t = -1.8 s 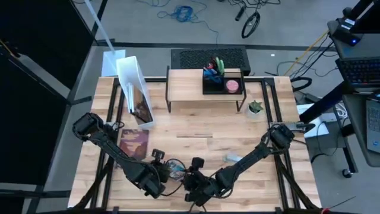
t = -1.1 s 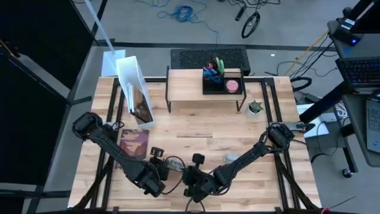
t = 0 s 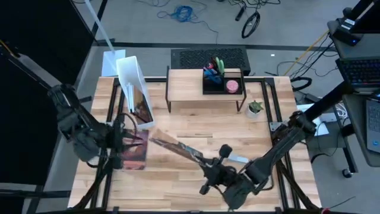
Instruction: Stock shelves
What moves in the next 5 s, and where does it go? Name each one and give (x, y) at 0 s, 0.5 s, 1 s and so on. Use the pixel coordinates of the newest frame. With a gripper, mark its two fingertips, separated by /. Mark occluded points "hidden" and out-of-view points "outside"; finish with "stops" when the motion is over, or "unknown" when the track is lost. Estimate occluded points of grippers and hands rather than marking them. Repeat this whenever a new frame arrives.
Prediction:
blue and tan illustrated notebook: (177, 149) (168, 149) (160, 149) (155, 148) (155, 147) (156, 146) (156, 145) (157, 144) (153, 137) (152, 124) (150, 110)
left gripper: (143, 139)/(142, 144) (141, 135)/(137, 150) (139, 131)/(132, 155) (143, 132)/(134, 158) (146, 138)/(137, 159) (146, 141)/(139, 155) (147, 141)/(143, 150) (148, 141)/(147, 144) (147, 134)/(147, 137) (143, 128)/(143, 134) (138, 126)/(139, 137)
right gripper: (194, 158)/(195, 156) (190, 156)/(191, 154) (186, 155)/(186, 152) (182, 154)/(183, 151) (179, 150)/(180, 148) (176, 150)/(178, 145) (172, 152)/(175, 144) (169, 155)/(173, 143) (167, 142)/(169, 135) (164, 130)/(165, 127) (157, 121)/(159, 119)

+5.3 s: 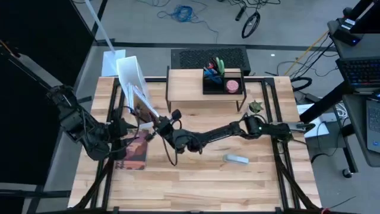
blue and tan illustrated notebook: (144, 105) (144, 97) (146, 99) (147, 100) (145, 103) (143, 104) (141, 105) stops
left gripper: (137, 127)/(139, 138) (137, 124)/(139, 136) (137, 124)/(139, 135) (137, 124)/(139, 135) (137, 124)/(139, 135) (137, 124)/(139, 135) (137, 125)/(138, 136) (133, 134)/(136, 141) (130, 142)/(133, 146) (128, 149)/(131, 151) (132, 154)/(135, 155)
right gripper: (150, 117)/(152, 115) (145, 108)/(148, 106) (147, 110)/(150, 108) (149, 111)/(151, 109) (148, 113)/(150, 112) (145, 114)/(149, 111) (142, 120)/(152, 115) (152, 138)/(159, 134) (161, 157)/(166, 153) (169, 172)/(172, 168) (169, 171)/(171, 167)

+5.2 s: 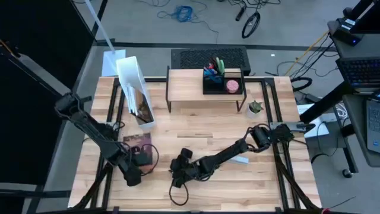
maroon illustrated notebook: (137, 154) (142, 158) (147, 161) (151, 165) (154, 163) (155, 163) (155, 162) (153, 164) (162, 152) (165, 148) (165, 153)
left gripper: (133, 155)/(136, 156) (134, 160)/(136, 161) (135, 164)/(137, 167) (137, 169)/(137, 172) (140, 168)/(140, 171) (141, 168)/(142, 171) (142, 168)/(142, 171) (141, 165)/(142, 174) (144, 159)/(145, 168) (146, 148)/(147, 156) (147, 151)/(148, 161)
right gripper: (169, 171)/(171, 167) (168, 171)/(171, 166) (167, 172)/(171, 165) (167, 173)/(170, 165) (164, 170)/(168, 159) (163, 168)/(167, 157) (162, 168)/(166, 158) (163, 165)/(165, 160) (172, 159)/(173, 157) (176, 160)/(178, 158) (179, 164)/(180, 161)

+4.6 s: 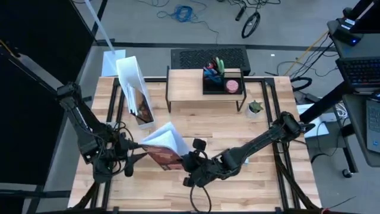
maroon illustrated notebook: (166, 148) (165, 154) (164, 154) (164, 153) (165, 152) (166, 145) (166, 122) (171, 115) (175, 113) stops
left gripper: (147, 145)/(148, 153) (147, 152)/(148, 163) (147, 153)/(149, 164) (147, 152)/(150, 163) (152, 151)/(153, 157) (154, 144)/(155, 147) (155, 124)/(156, 125) (160, 116)/(161, 117) (164, 115)/(165, 116) (166, 116)/(167, 117) (167, 117)/(168, 119)
right gripper: (177, 160)/(178, 158) (179, 164)/(181, 162) (180, 165)/(181, 162) (180, 164)/(181, 160) (182, 162)/(185, 155) (185, 159)/(189, 149) (179, 151)/(186, 142) (167, 142)/(176, 136) (167, 131)/(177, 128) (173, 126)/(179, 124) (176, 125)/(179, 125)

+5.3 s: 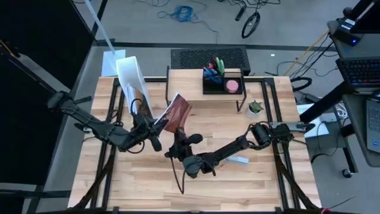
blue and tan illustrated notebook: (138, 105) (138, 105) (138, 105) (138, 105) (138, 105) (137, 105) (136, 106) (134, 106) (132, 106) stops
maroon illustrated notebook: (174, 115) (168, 119) (148, 126) (143, 115) (138, 105) (137, 102) (137, 100) (136, 100) (134, 103) stops
white magazine file holder: (135, 93) (135, 93) (135, 93) (135, 93) (135, 93) (134, 93) (132, 94) (130, 94) (127, 95) stops
left gripper: (167, 119)/(168, 121) (158, 119)/(165, 129) (140, 110)/(144, 121) (136, 109)/(140, 120) (133, 108)/(137, 119) stops
right gripper: (177, 128)/(179, 127) (174, 137)/(176, 136) (163, 146)/(165, 144) (158, 132)/(159, 130) (152, 118)/(154, 116) (148, 115)/(150, 113) (145, 115)/(148, 113) (143, 115)/(145, 113) (141, 117)/(143, 114) (139, 120)/(142, 117) (141, 126)/(144, 122)

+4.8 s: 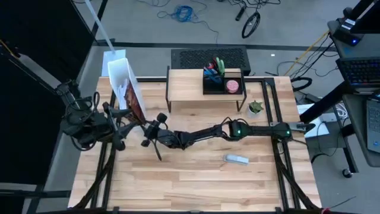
left gripper: (132, 110)/(137, 121) (132, 110)/(137, 121) (132, 110)/(137, 121) (134, 111)/(138, 122) (134, 111)/(138, 122) (136, 112)/(139, 125) (136, 115)/(140, 128) (134, 117)/(139, 129) (132, 119)/(138, 129) (126, 96)/(133, 106) (123, 87)/(132, 96)
right gripper: (140, 124)/(144, 120) (141, 129)/(144, 125) (143, 125)/(145, 124) (145, 122)/(147, 121) (145, 125)/(147, 123) (146, 127)/(148, 125) (147, 125)/(149, 120) (146, 124)/(149, 119) (144, 124)/(148, 117) (168, 121)/(175, 113) (192, 113)/(201, 102)

